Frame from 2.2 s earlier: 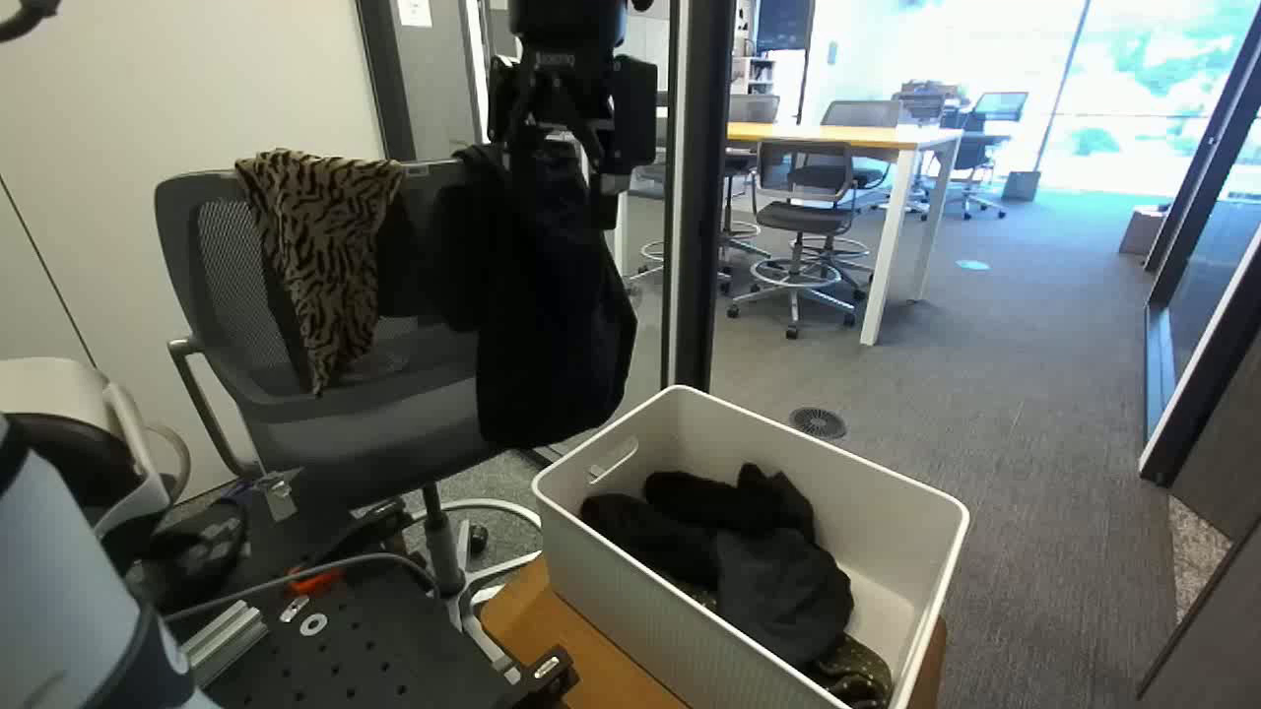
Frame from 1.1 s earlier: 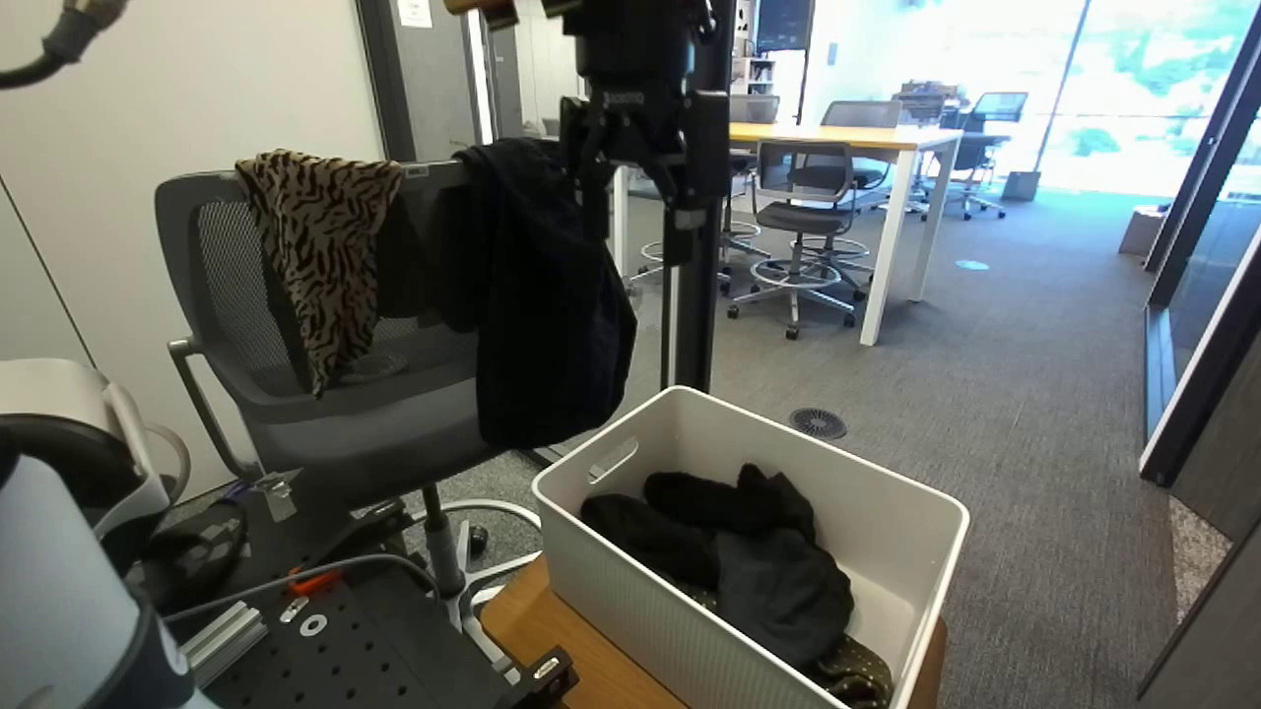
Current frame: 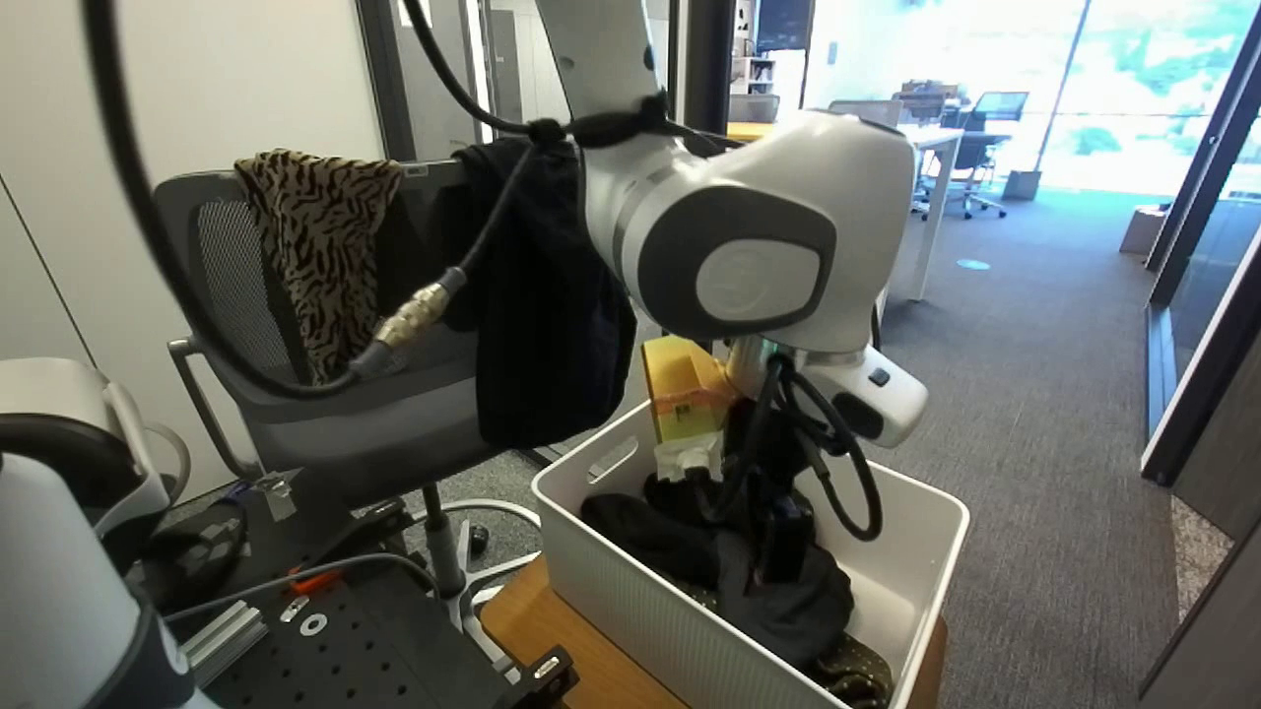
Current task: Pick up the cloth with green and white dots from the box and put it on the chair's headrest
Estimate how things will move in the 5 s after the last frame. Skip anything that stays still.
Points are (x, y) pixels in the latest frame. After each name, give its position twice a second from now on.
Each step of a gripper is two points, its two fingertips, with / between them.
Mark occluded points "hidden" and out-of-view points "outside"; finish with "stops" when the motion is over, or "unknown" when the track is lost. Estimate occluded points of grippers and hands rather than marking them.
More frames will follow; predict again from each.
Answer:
green cloth with white dots: (812, 654) (812, 654) (812, 654) (812, 654) (812, 654) (812, 654) (803, 644) (790, 629) (782, 582) (771, 467) (764, 329)
dark gray cloth: (780, 577) (780, 577) (780, 577) (780, 577) (780, 577) (780, 577) (782, 570) (783, 559) (780, 521) (753, 436) (731, 322)
gripper: (751, 589)/(725, 512) (790, 653)/(770, 572) (819, 690)/(802, 606) (844, 687)/(825, 606) (848, 678)/(833, 613) (839, 658)/(835, 640) (840, 651)/(838, 646) (843, 626)/(841, 622) (843, 486)/(842, 482) (790, 345)/(789, 342) (757, 218)/(755, 215)

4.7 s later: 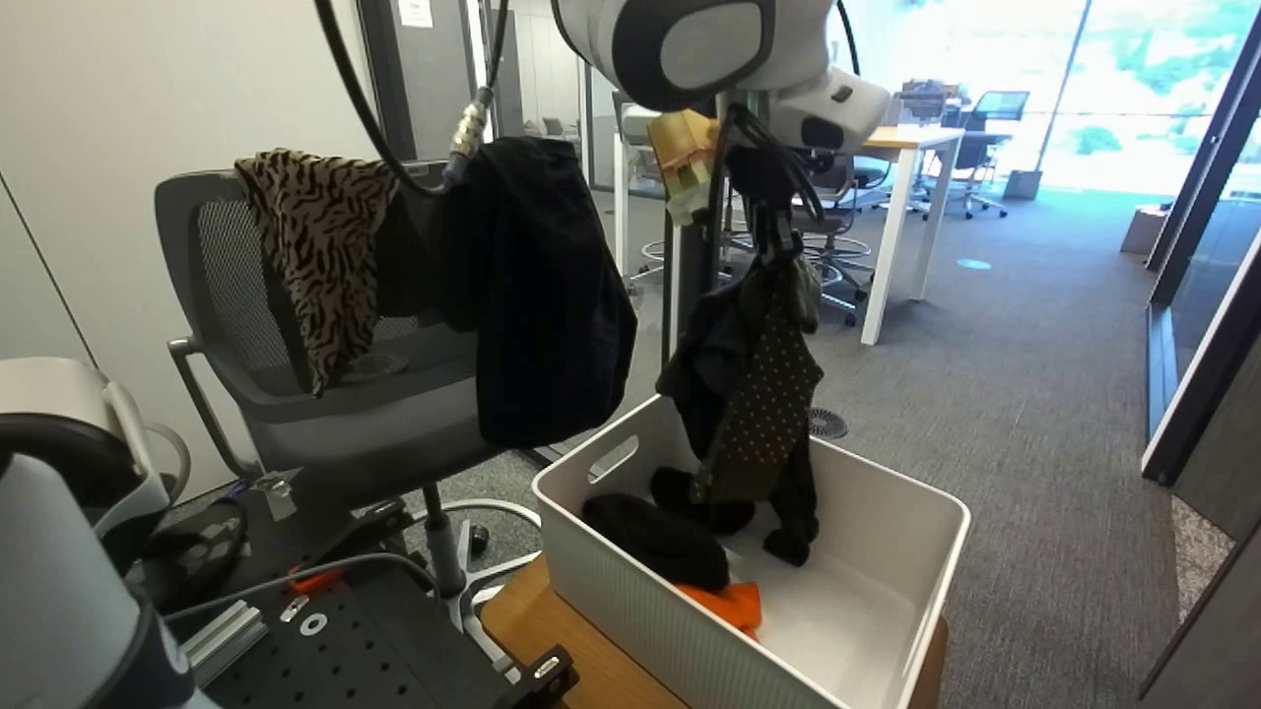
green cloth with white dots: (764, 402) (763, 266) (685, 148) (610, 115) (564, 121) (526, 132) (488, 142) (478, 150) stops
dark gray cloth: (735, 390) (728, 263) (658, 148) (586, 102) (557, 113) (543, 141) (530, 170) (533, 184) stops
gray mesh office chair: (370, 370) (370, 370) (370, 370) (370, 370) (364, 369) (355, 367) (346, 365) stops
tiger-striped cloth: (323, 248) (323, 248) (323, 248) (323, 248) (308, 248) (286, 248) (263, 248) (251, 248) stops
large black garment: (544, 295) (544, 295) (544, 295) (544, 295) (537, 299) (527, 305) (518, 310) (511, 315) stops
gripper: (767, 282)/(766, 279) (749, 151)/(746, 149) outside outside outside (385, 71)/(380, 71) (380, 120)/(375, 119) (390, 123)/(370, 122) (415, 116)/(353, 112) (440, 112)/(365, 107) (475, 92)/(394, 89)

